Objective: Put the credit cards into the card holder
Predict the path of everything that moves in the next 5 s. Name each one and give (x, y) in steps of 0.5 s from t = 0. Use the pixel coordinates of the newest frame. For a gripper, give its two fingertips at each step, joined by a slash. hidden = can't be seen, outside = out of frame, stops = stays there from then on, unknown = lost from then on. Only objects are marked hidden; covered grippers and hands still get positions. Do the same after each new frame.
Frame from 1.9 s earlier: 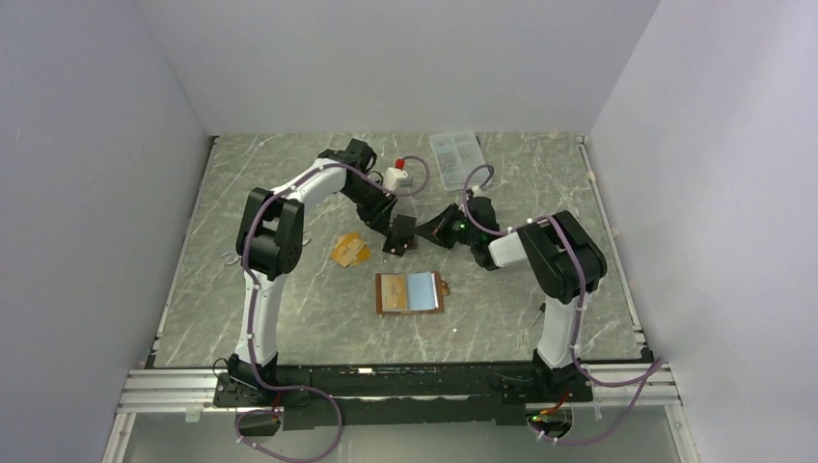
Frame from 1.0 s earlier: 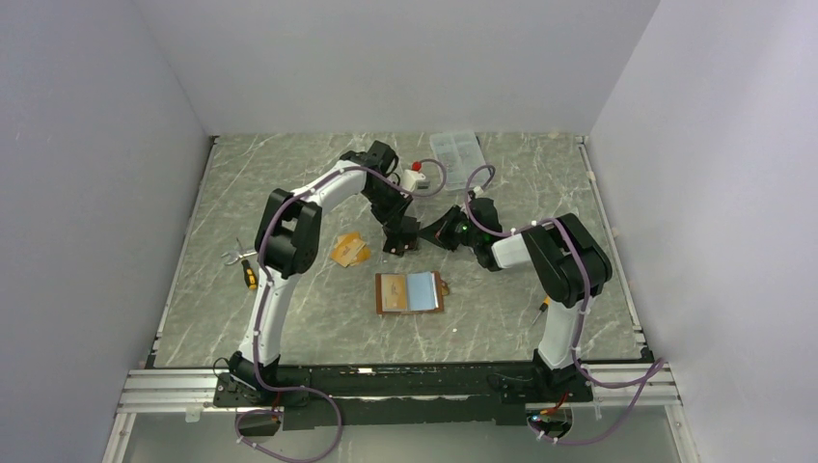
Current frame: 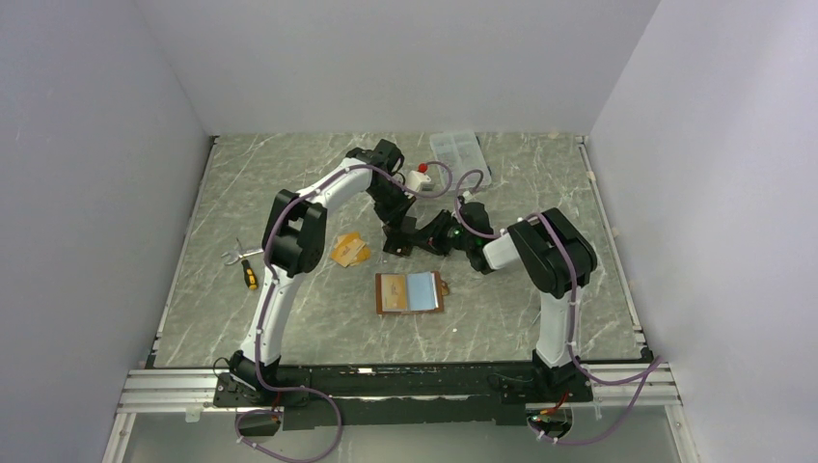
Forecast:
black credit card: (404, 231) (405, 230) (405, 228) (411, 229) (419, 226) (421, 227) (420, 227) (410, 223) (399, 221) stops
robot's left gripper: (400, 232)/(400, 232) (398, 231)/(399, 233) (361, 193)/(377, 208) (365, 188)/(379, 209) (360, 206)/(375, 228) (305, 200)/(333, 224) (328, 203)/(351, 218) (388, 224)/(390, 237) (397, 233)/(397, 234) stops
robot's right gripper: (408, 238)/(411, 240) (407, 237)/(407, 237) (407, 224)/(407, 224) (414, 224)/(414, 224) (421, 223)/(421, 223) (425, 223)/(425, 223) (423, 223)/(423, 223) (410, 220)/(411, 219) (400, 217)/(400, 217) stops

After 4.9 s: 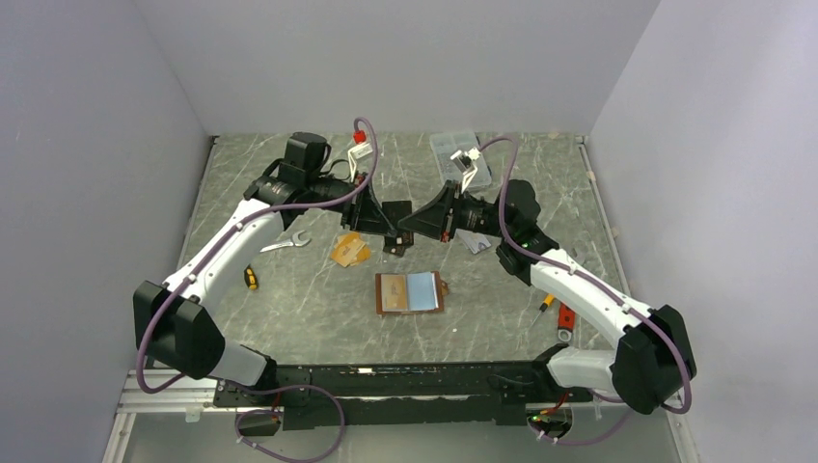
black credit card: (397, 223) (412, 246) (435, 280) (441, 283) (440, 282) (441, 281) (438, 282) (436, 283) (437, 285) (426, 286) (411, 289)
robot's left gripper: (396, 232)/(396, 232) (391, 223)/(393, 229) (388, 279)/(392, 288) (383, 280)/(386, 288) (385, 283)/(387, 288) (385, 284)/(386, 287) (383, 288)/(384, 291) (383, 291)/(383, 292) (382, 292)/(382, 292) (380, 293)/(380, 293) (379, 283)/(379, 283)
robot's right gripper: (399, 222)/(399, 222) (412, 242)/(412, 242) (438, 284)/(439, 284) (442, 280)/(442, 280) (441, 281)/(442, 281) (442, 281)/(443, 281) (440, 282)/(440, 282) (436, 283)/(436, 283) (432, 283)/(433, 283) (428, 282)/(428, 282) (410, 287)/(411, 287)

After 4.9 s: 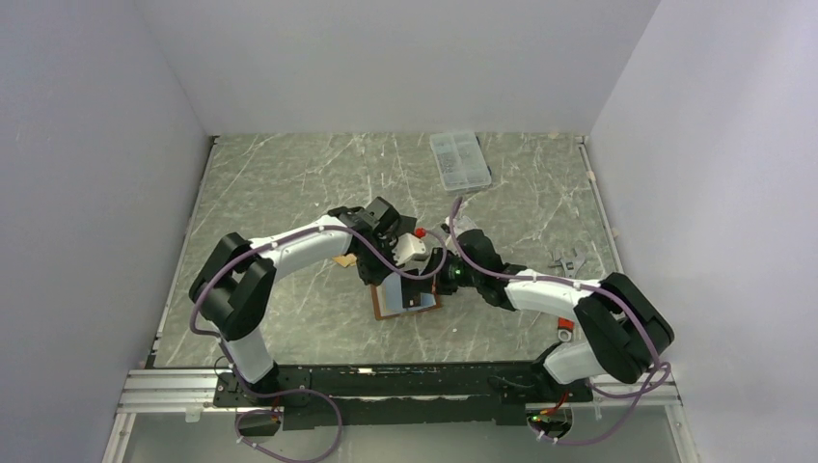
robot's left gripper: (380, 284)/(380, 284) (376, 278)/(376, 278) (377, 304)/(377, 305) stops

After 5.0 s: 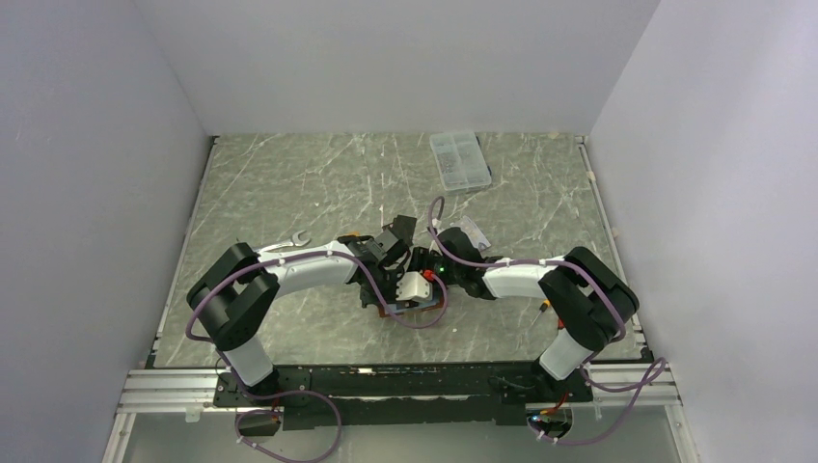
robot's left gripper: (380, 304)/(380, 304) (379, 304)/(379, 304) (380, 303)/(380, 303) (389, 287)/(389, 287) (398, 300)/(398, 300) (401, 305)/(401, 305) (400, 303)/(400, 303) (393, 301)/(393, 301) (385, 299)/(385, 299) stops
robot's right gripper: (398, 289)/(411, 291) (395, 289)/(410, 292) (397, 287)/(418, 289) (401, 288)/(419, 292) (403, 286)/(420, 294) (405, 284)/(424, 293) (418, 287)/(432, 293) (424, 288)/(430, 291) (430, 292)/(432, 292) (424, 297)/(425, 297) (420, 293)/(420, 293)

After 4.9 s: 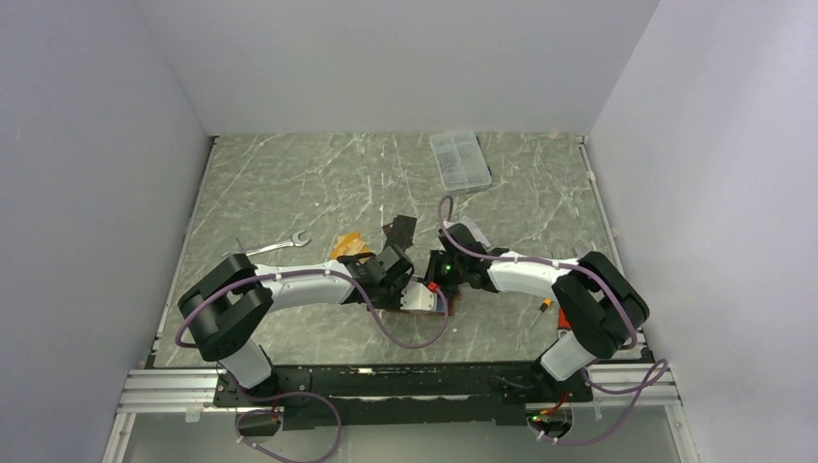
robot's left gripper: (387, 298)/(387, 298) (386, 298)/(386, 298) (386, 298)/(386, 298) (386, 298)/(386, 298) (386, 298)/(386, 298) (385, 298)/(385, 298) (386, 291)/(386, 291) (397, 242)/(398, 247) (429, 215)/(433, 235) (438, 216)/(439, 234) (434, 220)/(435, 239)
robot's right gripper: (418, 294)/(418, 294) (427, 289)/(427, 289) (419, 290)/(419, 290) (417, 291)/(418, 291) (418, 296)/(418, 296) (419, 296)/(419, 296) (423, 271)/(427, 272) (469, 220)/(483, 228) (474, 223)/(490, 233) (469, 221)/(481, 230) (465, 234)/(476, 242)

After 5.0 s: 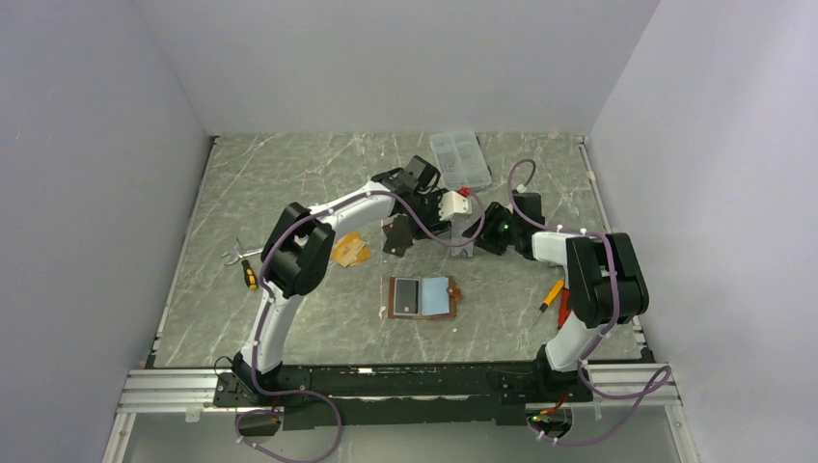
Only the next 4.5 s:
robot's left gripper: (434, 220)/(435, 238) (455, 224)/(454, 243) (455, 224)/(453, 242) (456, 225)/(454, 242) (462, 219)/(462, 237) (463, 221)/(462, 238) (465, 225)/(464, 242) (456, 207)/(458, 225) (462, 215)/(463, 232) (469, 224)/(468, 240)

